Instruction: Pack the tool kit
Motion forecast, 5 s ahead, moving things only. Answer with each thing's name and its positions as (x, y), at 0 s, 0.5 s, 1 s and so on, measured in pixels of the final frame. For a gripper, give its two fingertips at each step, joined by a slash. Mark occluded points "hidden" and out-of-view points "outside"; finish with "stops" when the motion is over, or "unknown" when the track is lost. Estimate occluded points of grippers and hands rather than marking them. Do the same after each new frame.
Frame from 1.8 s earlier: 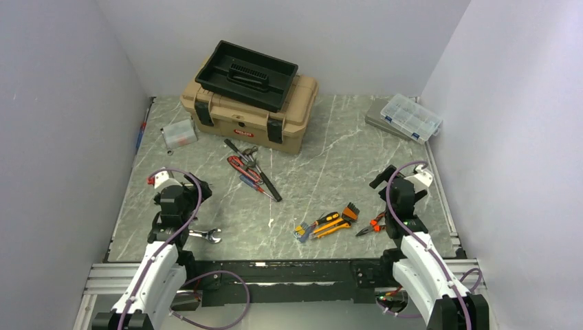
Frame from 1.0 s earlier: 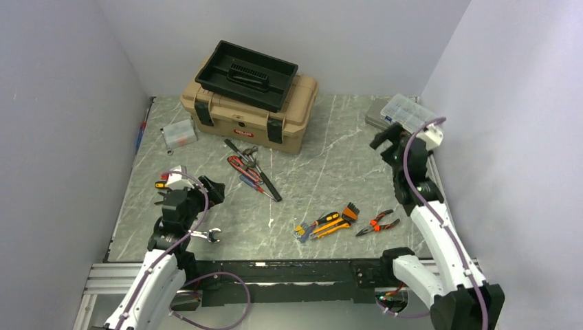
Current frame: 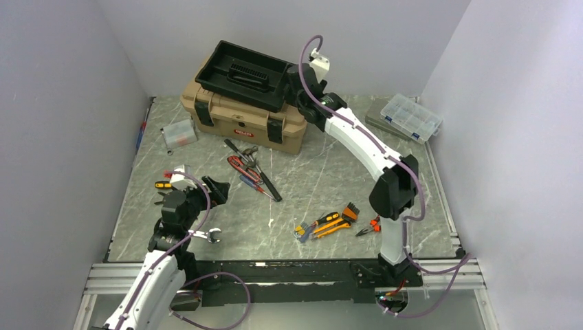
black plastic tray: (247, 76) (247, 76) (246, 75) (247, 69) (296, 70) (358, 101) (362, 157) (356, 154) stops
robot's left gripper: (207, 188)/(228, 184) (208, 189)/(228, 184) (207, 189)/(228, 184) (208, 189)/(228, 184) (207, 188)/(228, 184) (207, 189)/(228, 184) (207, 189)/(228, 185) (207, 189)/(228, 185) (208, 191)/(229, 187) (206, 181)/(226, 174) (177, 128)/(198, 114)
robot's right gripper: (280, 88)/(302, 98) (280, 95)/(290, 99) (279, 98)/(282, 99) (280, 97)/(282, 98) (327, 86)/(329, 88) (390, 133)/(392, 136) (383, 180)/(385, 183) (372, 171)/(385, 185) (363, 146)/(387, 156) (315, 125)/(340, 122) (302, 123)/(325, 120)

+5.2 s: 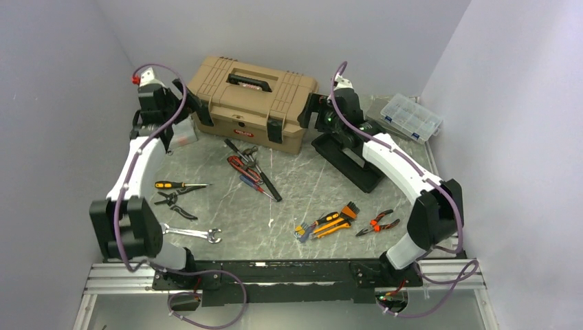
tan toolbox: (250, 105) (250, 105) (250, 105) (248, 108) (247, 112) stops
short black-handled hammer: (240, 154) (240, 154) (240, 154) (240, 159) (240, 164) stops
red and black utility knife: (244, 169) (244, 169) (244, 169) (245, 173) (246, 177) stops
robot's left gripper: (176, 112)/(197, 99) (174, 80)/(194, 69) (188, 90)/(202, 79) (189, 114)/(203, 103) (212, 146)/(229, 137) (206, 154)/(227, 146) (173, 123)/(197, 114) (204, 69)/(227, 86) (230, 82)/(242, 99) (240, 89)/(242, 93) (239, 93)/(242, 97)
robot's right gripper: (299, 118)/(323, 122) (297, 109)/(318, 117) (294, 105)/(310, 116) (303, 106)/(318, 114) (305, 102)/(321, 109) (293, 105)/(312, 111) (301, 110)/(326, 107) (296, 117)/(320, 113) (297, 123)/(321, 118) (298, 126)/(322, 122) (298, 138)/(321, 134)

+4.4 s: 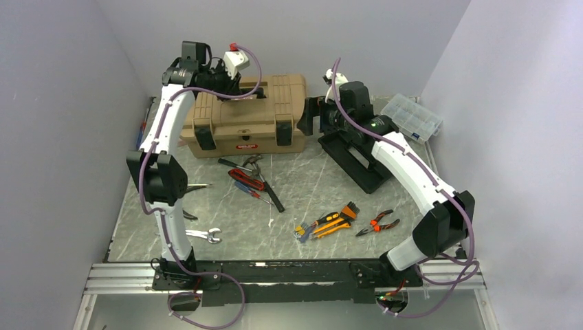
tan toolbox: (244, 114) (245, 116) (246, 118) (247, 119) (247, 119) (247, 119) (245, 121) (245, 130) (243, 143) (248, 147) (250, 148)
long claw hammer: (265, 183) (266, 184) (267, 185) (267, 186) (267, 186) (267, 186) (267, 186) (275, 192) (293, 201) (302, 201) (304, 201)
short black-handled hammer: (240, 168) (239, 169) (239, 170) (239, 170) (239, 170) (238, 171) (236, 176) (241, 186) (262, 203) (273, 210) (276, 211)
red and black utility knife: (246, 180) (246, 181) (247, 182) (247, 182) (247, 182) (247, 183) (247, 188) (254, 198) (274, 219) (283, 224) (286, 225)
blue and red screwdriver: (253, 193) (253, 194) (252, 194) (252, 194) (252, 194) (252, 195) (249, 199) (248, 207) (246, 227) (245, 235) (245, 237)
robot's left gripper: (240, 89)/(242, 93) (239, 92)/(242, 96) (252, 109)/(252, 109) (234, 95)/(255, 113) (243, 83)/(257, 106) (238, 91)/(245, 101) (241, 97)/(245, 102) (241, 107)/(247, 109) (251, 122)/(258, 122) (259, 124)/(265, 122) (246, 127)/(269, 124)
robot's right gripper: (298, 125)/(322, 120) (298, 136)/(321, 133) (298, 145)/(320, 141) (296, 161)/(318, 154) (297, 160)/(318, 154) (296, 157)/(318, 150) (295, 157)/(317, 152) (287, 183)/(308, 175) (288, 198)/(309, 190) (302, 175)/(322, 174) (306, 172)/(326, 173)

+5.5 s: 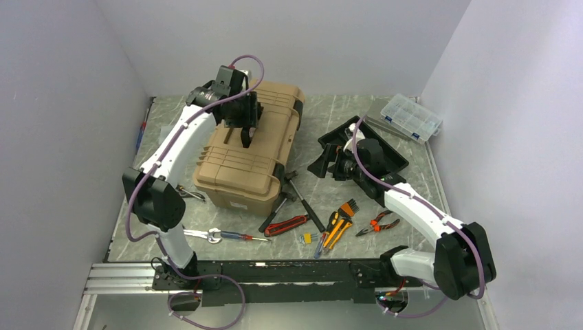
robot's left gripper: (241, 126)/(256, 125) (246, 127)/(251, 127) (244, 128)/(248, 128) (237, 132)/(244, 132) (219, 131)/(244, 131) (203, 124)/(230, 122) (245, 104)/(270, 107) (268, 91)/(291, 94) (239, 87)/(261, 86) (238, 89)/(261, 89) (238, 90)/(262, 92)
robot's right gripper: (309, 167)/(328, 169) (312, 159)/(328, 162) (313, 139)/(320, 148) (309, 132)/(314, 141) (305, 125)/(308, 136) (299, 122)/(299, 133) (299, 120)/(299, 131) stops

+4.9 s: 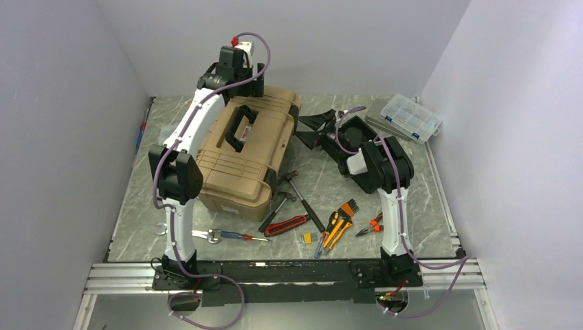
robot's left gripper: (238, 90)/(262, 92) (238, 90)/(262, 93) (236, 91)/(262, 95) (210, 85)/(236, 86) (225, 96)/(246, 93) (227, 96)/(247, 92) (227, 96)/(248, 92) (227, 96)/(248, 92) (226, 95)/(248, 92) (225, 94)/(248, 92) (216, 97)/(241, 96)
robot's right gripper: (299, 117)/(295, 132) (307, 109)/(301, 122) (303, 112)/(300, 123) (299, 116)/(297, 128) (296, 117)/(293, 129) (295, 117)/(293, 126) (294, 119)/(293, 127) (294, 119)/(295, 127) (296, 117)/(303, 125) (306, 111)/(322, 123) (299, 117)/(318, 126)

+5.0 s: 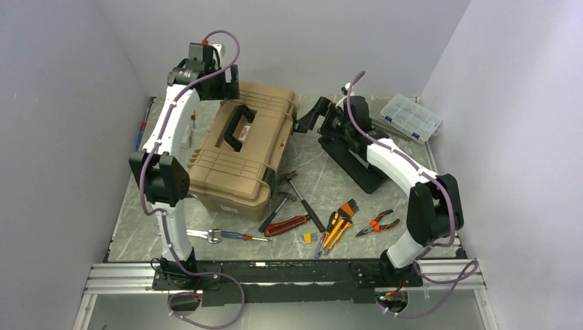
tan toolbox: (241, 150) (241, 150) (241, 150) (241, 150) (241, 150) (241, 147) (241, 145) (241, 144) (241, 144) (248, 141) (253, 140)
robot's left gripper: (214, 97)/(239, 96) (194, 127)/(222, 126) (189, 160)/(217, 158) (188, 158)/(215, 155) (190, 156)/(216, 152) (191, 153)/(216, 149) (192, 149)/(217, 146) (191, 148)/(216, 145) (174, 161)/(199, 152) (192, 159)/(212, 149) (202, 162)/(221, 152)
robot's right gripper: (300, 121)/(318, 130) (297, 155)/(311, 163) (282, 187)/(288, 195) (273, 190)/(277, 202) (270, 185)/(273, 196) (266, 183)/(268, 191) (265, 181)/(267, 187) (267, 175)/(269, 182) (275, 167)/(276, 177) (275, 178)/(278, 190) (283, 171)/(285, 183)

